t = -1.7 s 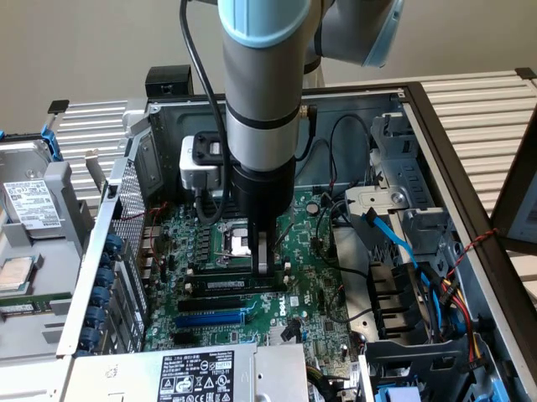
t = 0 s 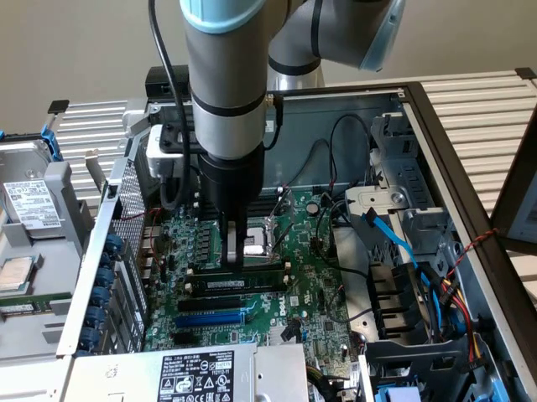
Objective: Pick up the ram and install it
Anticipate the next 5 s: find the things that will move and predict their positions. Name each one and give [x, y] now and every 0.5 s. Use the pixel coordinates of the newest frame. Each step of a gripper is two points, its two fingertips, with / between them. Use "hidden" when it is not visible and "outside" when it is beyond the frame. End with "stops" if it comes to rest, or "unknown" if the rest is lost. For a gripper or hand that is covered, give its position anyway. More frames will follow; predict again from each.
black gripper: [232, 271]/[238, 271] [218, 270]/[224, 270] [204, 270]/[211, 270] [205, 272]/[212, 272] [206, 274]/[212, 274] [206, 276]/[213, 276] [206, 279]/[213, 279] [206, 277]/[213, 277] [206, 273]/[213, 273] [209, 269]/[215, 269] [216, 266]/[223, 266]

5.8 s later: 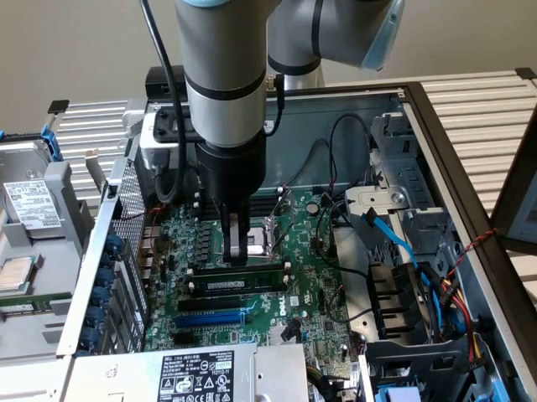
black gripper: [234, 264]/[241, 264] [236, 263]/[243, 263] [236, 263]/[243, 263] [236, 263]/[243, 263] [236, 263]/[243, 263] [237, 262]/[244, 263] [238, 262]/[244, 264] [241, 262]/[247, 264] [243, 262]/[248, 265] stops

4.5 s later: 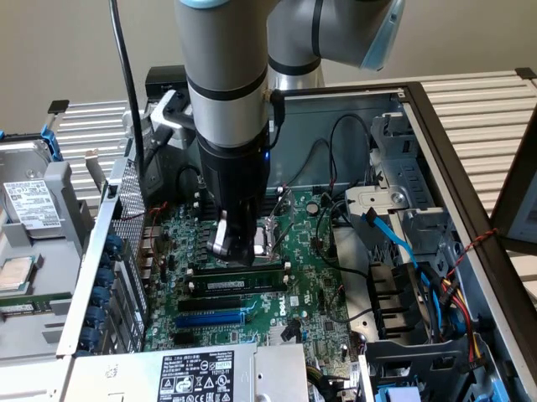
black gripper: [245, 262]/[250, 265] [247, 263]/[252, 265] [249, 263]/[253, 266] [251, 264]/[254, 266] [251, 264]/[255, 267] [252, 265]/[255, 268] [252, 266]/[255, 269] stops

